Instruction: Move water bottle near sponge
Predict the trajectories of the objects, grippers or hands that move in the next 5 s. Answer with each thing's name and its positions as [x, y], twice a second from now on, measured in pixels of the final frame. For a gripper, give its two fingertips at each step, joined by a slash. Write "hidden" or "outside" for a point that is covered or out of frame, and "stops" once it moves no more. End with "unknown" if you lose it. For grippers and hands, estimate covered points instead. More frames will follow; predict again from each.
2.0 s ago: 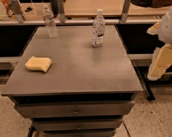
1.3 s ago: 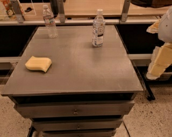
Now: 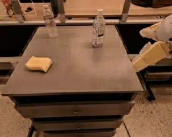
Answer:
white gripper with yellow fingers: [130, 69]/[141, 33] [121, 66]/[134, 36] [112, 62]/[128, 37] [104, 58]/[125, 37] [99, 55]/[125, 36] [87, 71]/[115, 49] [73, 84]/[103, 61] [65, 85]/[94, 63] [59, 81]/[88, 61] [55, 74]/[83, 55] [50, 69]/[79, 51]

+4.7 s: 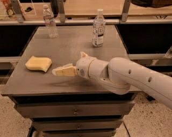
white gripper with yellow fingers: [53, 72]/[82, 54] [49, 68]/[77, 50] [44, 64]/[73, 47] [41, 59]/[69, 43] [40, 53]/[67, 37] [37, 51]/[64, 34] [37, 50]/[63, 33] [37, 46]/[64, 30] [39, 43]/[65, 28] [41, 39]/[67, 25] [41, 36]/[66, 23]

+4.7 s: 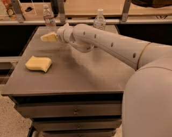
clear water bottle with red-striped label: [50, 22] [50, 22] [50, 22] [50, 22] [51, 21] [52, 20] [52, 19] [52, 19] [52, 19] [52, 22] [52, 26]
white gripper with yellow fingers: [41, 38]/[67, 24] [40, 35]/[66, 22] [40, 32]/[65, 20] [40, 29]/[63, 18] [44, 25]/[60, 18] [47, 23]/[58, 17] [46, 22]/[58, 17] [47, 22]/[59, 17] [46, 23]/[59, 17] [46, 26]/[59, 20] [46, 29]/[59, 23]

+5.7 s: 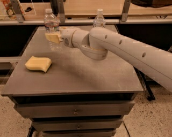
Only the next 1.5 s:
clear water bottle with red-striped label: [53, 31] [53, 35] [52, 38] [52, 40]
white gripper with yellow fingers: [46, 35]/[60, 28] [46, 39]/[61, 32] [45, 42]/[60, 35] [45, 44]/[59, 37]

